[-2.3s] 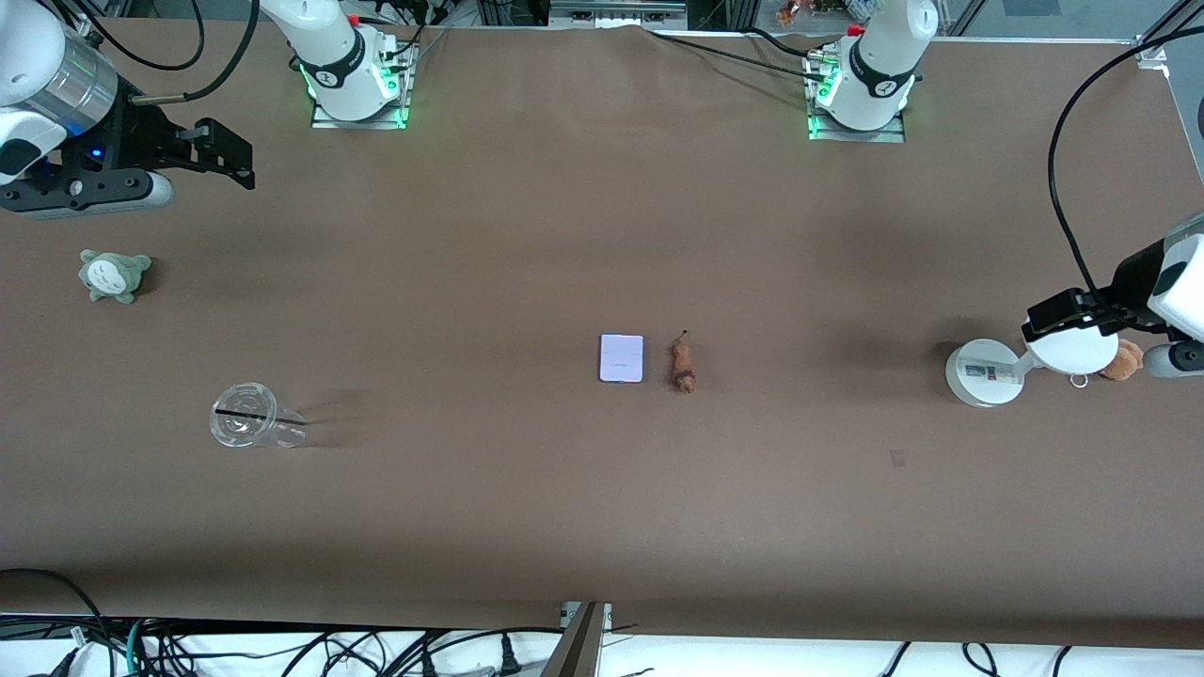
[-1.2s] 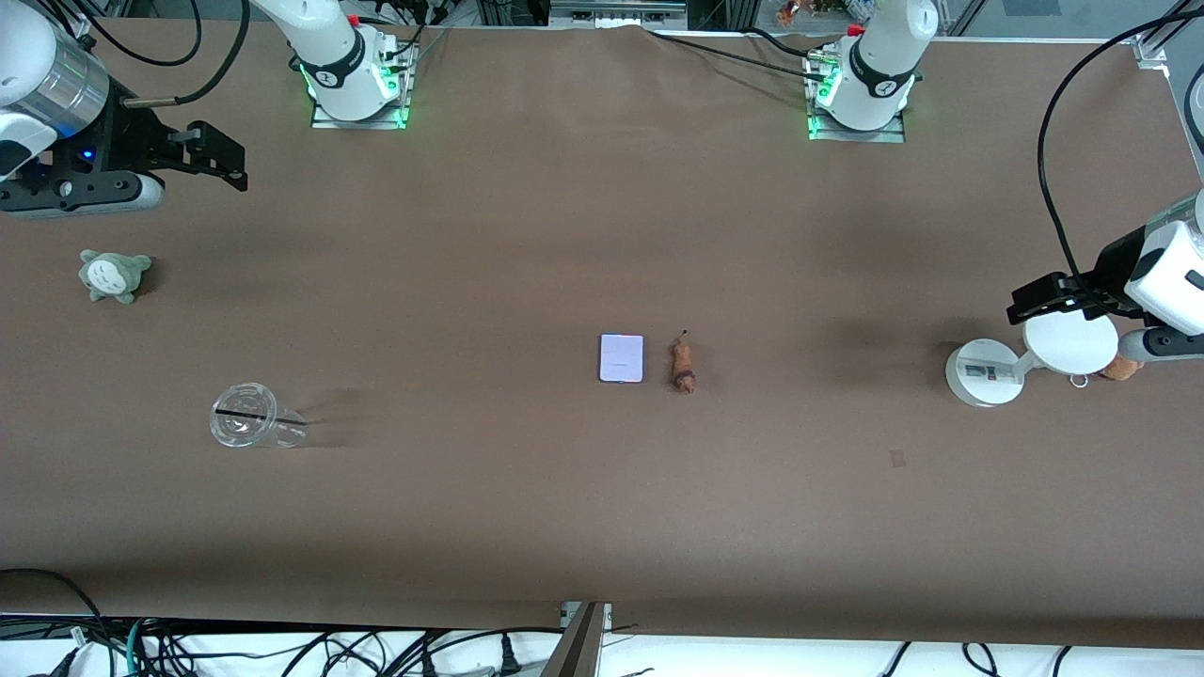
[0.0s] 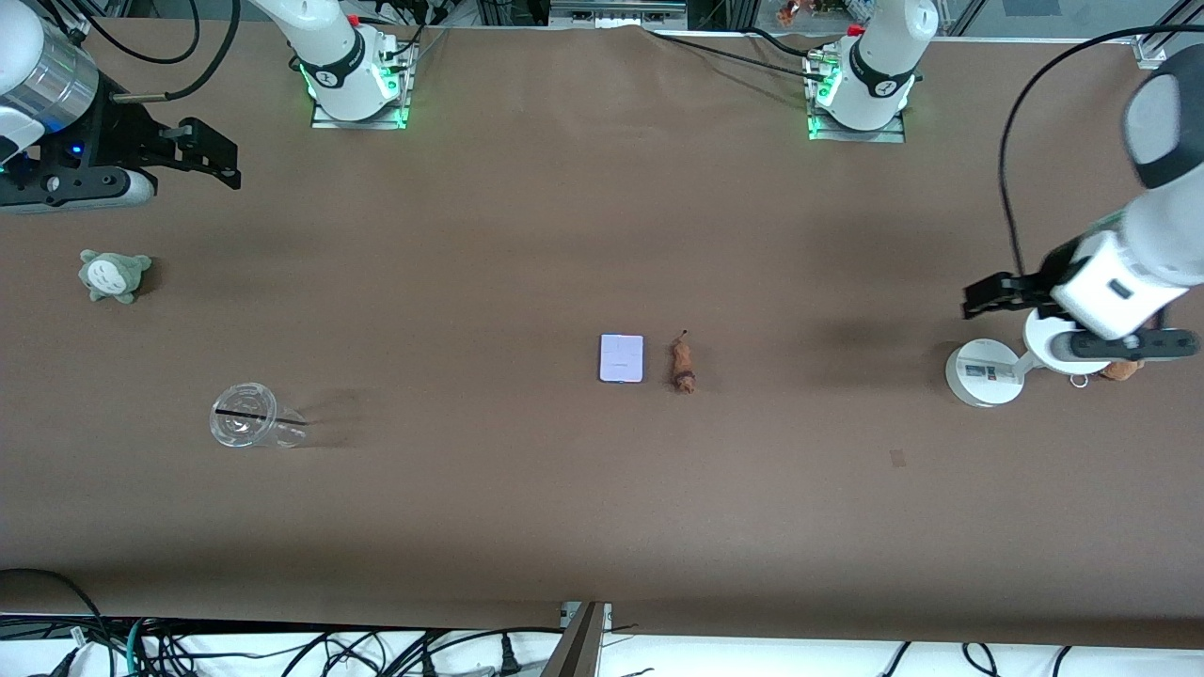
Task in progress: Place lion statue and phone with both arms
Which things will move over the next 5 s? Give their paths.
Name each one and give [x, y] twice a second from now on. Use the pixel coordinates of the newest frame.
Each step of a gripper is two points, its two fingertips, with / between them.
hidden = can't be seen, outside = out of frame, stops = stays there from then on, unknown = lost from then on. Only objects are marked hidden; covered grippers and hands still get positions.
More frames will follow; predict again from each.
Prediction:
small brown lion statue: [683, 365] [683, 365] [683, 365] hidden hidden hidden hidden hidden [918, 358] [920, 369] [920, 373]
robot's left gripper: [969, 313]/[1037, 312] [808, 343]/[871, 346] [703, 359]/[759, 356] [666, 368]/[717, 361] [660, 368]/[710, 365] [666, 371]/[702, 369] [683, 379]/[702, 377] [798, 353]/[819, 353] [913, 356]/[933, 356] [908, 379]/[926, 379] [914, 380]/[932, 380]
robot's right gripper: [159, 189]/[235, 183] [160, 188]/[236, 182] [160, 188]/[236, 182] [160, 188]/[236, 182] [160, 188]/[237, 182] [164, 190]/[240, 184] [196, 215]/[270, 206] [262, 244]/[332, 236] [417, 297]/[477, 299] [543, 322]/[596, 333] [595, 345]/[642, 359]

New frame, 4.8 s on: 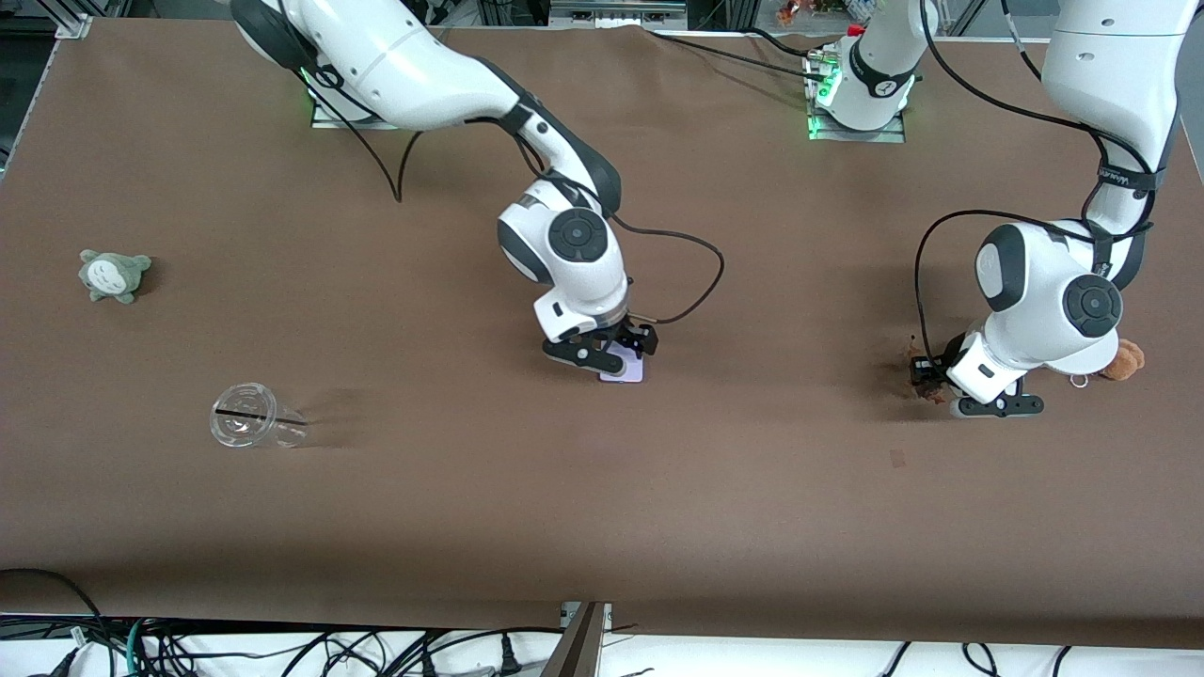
lavender folded phone: [621, 357] [621, 357] [621, 357] [624, 359] [622, 361] [619, 363] hidden [403, 398] [379, 395] stops
robot's left gripper: [915, 381]/[933, 380] [911, 381]/[929, 380] [912, 389]/[945, 389] [959, 365]/[1019, 365] [1039, 300]/[1109, 298] [1030, 293]/[1102, 293] [1036, 289]/[1111, 288] [1043, 289]/[1116, 286] stops
robot's right gripper: [589, 340]/[636, 354] [602, 347]/[648, 360] [599, 353]/[647, 359] [602, 358]/[650, 360] [603, 363]/[647, 363] [592, 367]/[633, 367] [478, 402]/[522, 393] [368, 406]/[411, 395] [354, 399]/[395, 393] [337, 400]/[387, 393] [273, 347]/[332, 340]

